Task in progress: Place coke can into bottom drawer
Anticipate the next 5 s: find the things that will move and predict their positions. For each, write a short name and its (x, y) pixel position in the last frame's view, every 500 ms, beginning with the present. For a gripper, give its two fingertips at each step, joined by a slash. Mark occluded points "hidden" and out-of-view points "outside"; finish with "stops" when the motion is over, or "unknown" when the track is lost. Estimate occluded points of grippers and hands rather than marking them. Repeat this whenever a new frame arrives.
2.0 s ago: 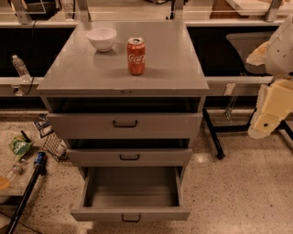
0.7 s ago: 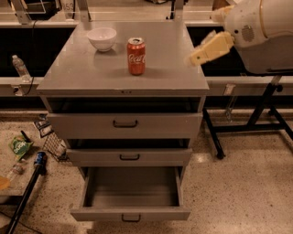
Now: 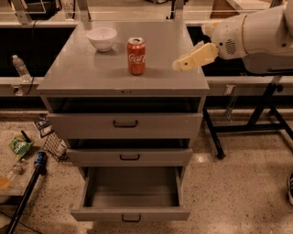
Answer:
red coke can: (136, 56) (136, 56) (136, 56) (136, 56) (136, 56) (136, 56) (136, 56) (140, 52) (144, 48) (146, 64) (151, 90)
robot gripper: (174, 66)/(203, 28) (161, 65)/(189, 33) (156, 64)/(185, 35) (152, 66)/(180, 38) (144, 65)/(170, 40) (135, 63)/(157, 42) (130, 62)/(143, 47) (133, 59)/(145, 45) (137, 56)/(147, 44) (140, 75)/(150, 60) (145, 101)/(155, 85)

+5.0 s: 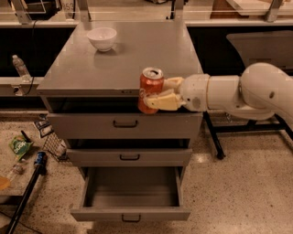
red coke can: (151, 90) (150, 106) (149, 110) (136, 137) (127, 159) (126, 162) (124, 173) (122, 180) (122, 180) (123, 187) (124, 191)
robot gripper: (145, 101)/(155, 85) (144, 115)/(154, 100) (144, 120)/(153, 105) (131, 146)/(141, 131) (123, 168)/(132, 154) (122, 172)/(131, 157) (120, 181)/(129, 166) (119, 189)/(127, 174) (119, 188)/(127, 173) (120, 195)/(127, 181) (120, 197)/(127, 184)

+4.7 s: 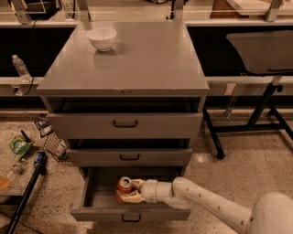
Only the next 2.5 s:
red coke can: (124, 190) (124, 191) (124, 190) (124, 189) (124, 187) (134, 193)
robot gripper: (120, 197)/(128, 183) (120, 197)/(127, 184) (120, 196)/(127, 184) (121, 195)/(128, 183) (121, 193)/(129, 182) (123, 204)/(137, 180)

